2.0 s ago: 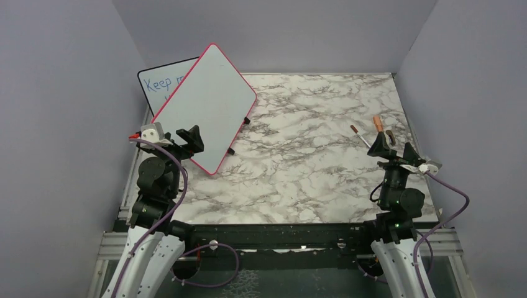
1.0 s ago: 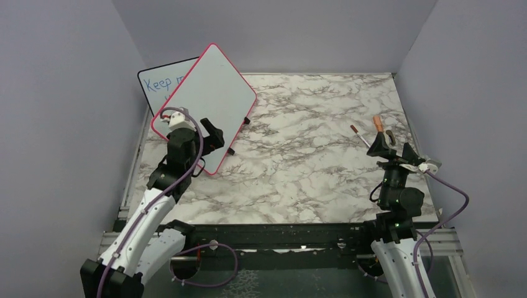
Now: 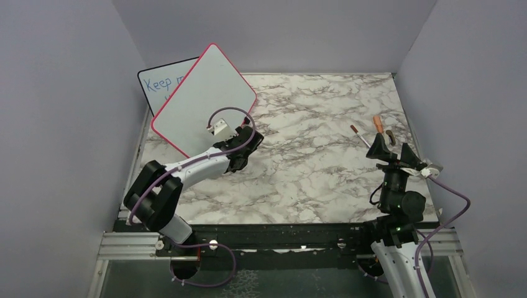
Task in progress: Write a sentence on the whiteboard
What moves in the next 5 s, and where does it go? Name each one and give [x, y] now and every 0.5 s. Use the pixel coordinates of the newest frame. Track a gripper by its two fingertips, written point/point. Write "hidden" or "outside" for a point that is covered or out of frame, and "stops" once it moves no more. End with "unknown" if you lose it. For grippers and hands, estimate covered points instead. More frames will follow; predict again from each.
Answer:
red-framed whiteboard: [207, 109] [207, 109] [207, 109] [207, 109] [229, 101] [266, 108] [282, 114] [284, 120] [285, 126] stops
robot's left gripper: [231, 158]/[246, 145] [232, 154]/[243, 145] [229, 153]/[235, 147] [231, 153]/[233, 151] [241, 152]/[243, 152] [268, 158]/[270, 158] [273, 164]/[275, 164] [272, 169]/[274, 169] [269, 174]/[272, 173] [263, 171]/[282, 168] [241, 131]/[265, 131]
robot's right gripper: [380, 133]/[404, 141] [378, 133]/[402, 141] [378, 133]/[402, 141] [378, 133]/[402, 141] [377, 133]/[402, 141] [377, 133]/[402, 141] [377, 133]/[401, 141] [376, 133]/[401, 141] [375, 133]/[400, 141] [373, 131]/[398, 139] [372, 123]/[398, 133]

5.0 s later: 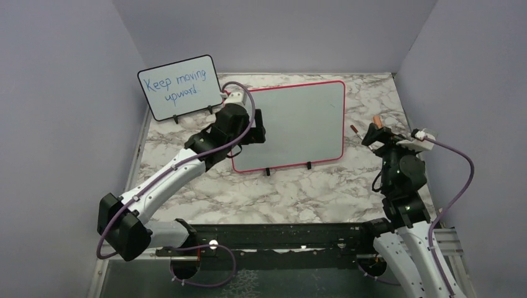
white marker: [362, 138] [362, 138] [362, 138] [362, 138] [362, 138] [361, 139] [357, 140] [358, 138] [362, 126] [332, 125] [290, 141]
red-brown marker cap: [354, 129] [354, 129] [354, 129] [354, 129] [354, 129] [354, 129] [356, 129] [361, 127] [365, 112] [331, 109] [282, 126]
robot's left gripper: [242, 132]/[266, 132] [214, 117]/[239, 117] [206, 123]/[232, 125] [208, 122]/[234, 125] [213, 123]/[238, 127] [214, 122]/[239, 127] [215, 122]/[240, 127] [216, 122]/[241, 128] [224, 124]/[247, 131] [234, 122]/[255, 126] [243, 128]/[260, 126]
robot's right gripper: [372, 123]/[398, 133] [360, 126]/[385, 135] [363, 126]/[386, 135] [359, 127]/[380, 134] [355, 137]/[374, 142] [356, 141]/[365, 144] [355, 142]/[357, 143] [356, 144]/[357, 144] [367, 127]/[368, 127] [329, 128]/[330, 128] [289, 146]/[290, 145]

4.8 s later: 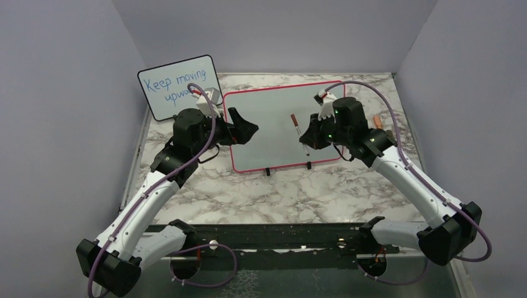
white marker: [301, 136] [274, 148] [269, 151] stops
red-brown marker cap: [294, 120] [263, 135] [259, 137] [256, 137] [252, 140] [248, 143] [247, 143] [248, 142] [248, 142] [248, 145] [241, 143]
robot's left gripper: [238, 125]/[257, 126] [249, 133]/[262, 129] [256, 137]/[261, 134] [258, 135]/[258, 134] [252, 139]/[253, 139] [251, 138]/[251, 137] [251, 138]/[251, 137] [251, 138]/[251, 137] [252, 138]/[252, 137] [252, 139]/[252, 138] [245, 139]/[245, 138]
robot's right gripper: [301, 139]/[302, 139] [276, 150]/[276, 149] [269, 151]/[270, 150] [266, 150]/[266, 149] [260, 157]/[266, 151] [260, 157]/[274, 146] [257, 153]/[269, 145] [258, 150]/[265, 145] [257, 150]/[261, 147] [259, 150]/[260, 149] [265, 156]/[266, 155]

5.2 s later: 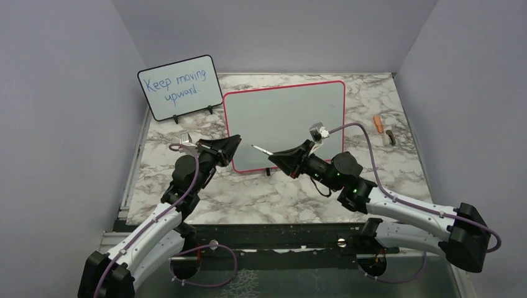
white marker: [268, 153] [282, 152] [291, 151] [293, 150] [292, 148] [291, 147] [292, 148] [294, 148] [294, 149] [293, 150] [289, 148]
red-brown marker cap: [236, 140] [229, 128] [208, 140] [206, 147] stops
robot's left gripper: [239, 136]/[239, 135] [231, 124]/[232, 124] [206, 137]/[207, 136] [204, 147]/[206, 147] [199, 151]/[210, 149] [187, 137]/[209, 131] [187, 118]/[210, 114] [211, 99]/[227, 100] [225, 98]/[232, 100] [235, 100]/[237, 101] [236, 113]/[236, 113]
robot's right gripper: [270, 156]/[271, 155] [284, 154]/[285, 153] [292, 153]/[293, 151] [294, 151]/[295, 150] [291, 150]/[293, 149] [290, 148]/[292, 146] [292, 148]/[294, 147] [293, 149]/[295, 148] [294, 148]/[296, 147] [291, 150]/[293, 149] [288, 148]/[290, 147]

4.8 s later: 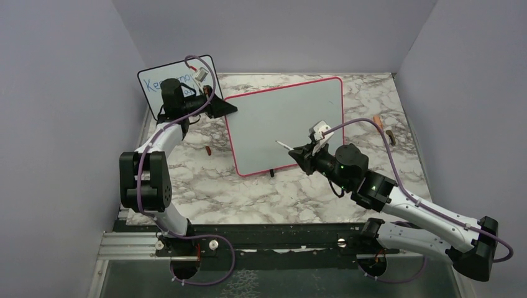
white marker: [291, 150] [285, 146] [280, 142] [274, 138] [268, 135] [263, 132] [260, 131] [258, 131] [256, 132] stops
robot's left gripper: [236, 107]/[237, 107] [239, 118]/[240, 119] [245, 120]/[245, 120] stops
robot's right gripper: [290, 150]/[292, 149] [287, 144]/[289, 142] [280, 142]/[282, 140] [276, 138]/[278, 137] [266, 135]/[268, 133] [259, 132]/[262, 130] [258, 132]/[260, 130] [257, 132]/[259, 131] [256, 133]/[258, 132] [256, 133]/[258, 132] [259, 139]/[261, 138]

